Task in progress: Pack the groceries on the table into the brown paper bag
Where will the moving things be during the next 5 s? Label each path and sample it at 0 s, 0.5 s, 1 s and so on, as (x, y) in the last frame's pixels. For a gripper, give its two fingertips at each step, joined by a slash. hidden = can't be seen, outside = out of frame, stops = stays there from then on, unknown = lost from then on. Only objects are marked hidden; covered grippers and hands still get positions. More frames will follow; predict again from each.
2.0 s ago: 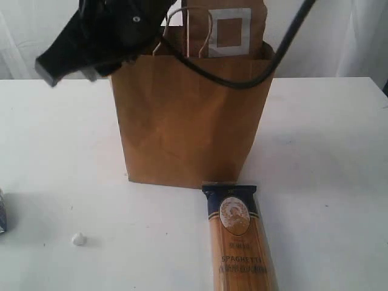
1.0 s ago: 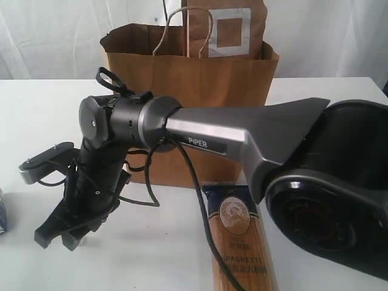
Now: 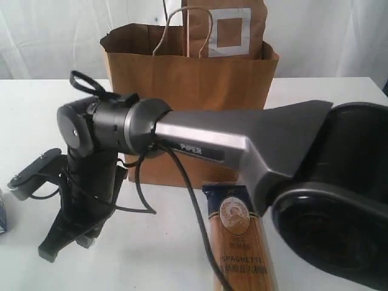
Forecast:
robot's right gripper: (79, 245)/(85, 237) (61, 86)/(68, 80) (119, 32)/(127, 25) (140, 28)/(155, 18) outside outside outside outside outside stops

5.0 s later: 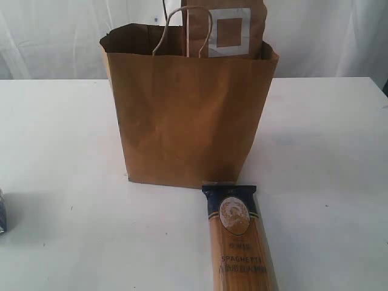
blue and white carton: (1, 211) (1, 211) (4, 206) (45, 202) (45, 202) (39, 201) hidden hidden hidden (162, 7) (163, 14)
robot's left gripper: outside outside outside/(14, 191) (33, 196)/(60, 184) (25, 199)/(60, 188) (30, 208)/(59, 199) (33, 147)/(60, 137) outside outside outside (155, 9)/(178, 15)

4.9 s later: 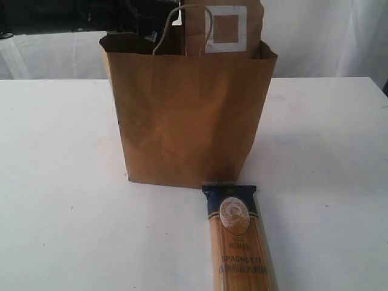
blue and white carton: (162, 12) (165, 19) (151, 43) (133, 55) stops
brown pouch with white square label: (223, 39) (222, 39) (215, 39) (206, 39) stops
robot's left gripper: (154, 2)/(178, 7) (157, 22)/(179, 32) (151, 19)/(181, 31) outside outside outside outside outside outside outside outside

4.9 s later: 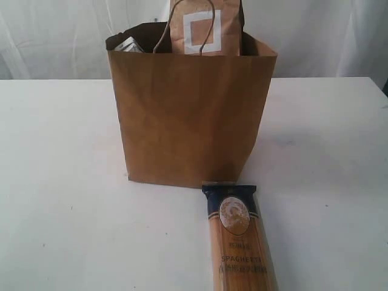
robot's right gripper: outside outside outside outside outside outside (326, 223)/(326, 223) (283, 219)/(283, 219) (250, 226)/(279, 210) (238, 220)/(278, 208) (228, 215)/(266, 209)

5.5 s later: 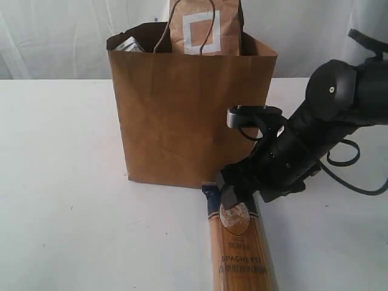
blue and white carton: (133, 55) (133, 55) (133, 55) (133, 55) (133, 55) (133, 55) (133, 55) (133, 55) (133, 55) (135, 55) (145, 56)
spaghetti packet: (239, 244) (239, 244) (239, 244) (239, 244) (239, 244) (241, 244) (249, 238) (281, 165) (287, 73) (267, 5) (255, 18)
robot's right gripper: (223, 205)/(260, 199) (220, 216)/(268, 208) (220, 236)/(271, 226) (212, 244)/(260, 232) (194, 216)/(244, 206) (206, 228)/(256, 219) (215, 224)/(238, 215) (236, 111)/(264, 103) outside outside outside

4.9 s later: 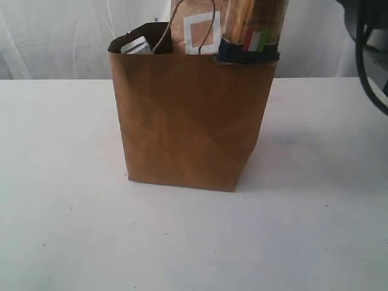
blue and white carton: (140, 55) (162, 59) (164, 59) (164, 59) (164, 59) (164, 59) (164, 59) (164, 60) (165, 63) (164, 61) hidden
spaghetti packet: (255, 18) hidden (224, 13) (219, 22) (216, 23) (200, 24) (183, 24) (177, 26) (185, 31) (191, 25) (165, 22)
brown pouch with white square label: (206, 40) (217, 52) (217, 61) stops

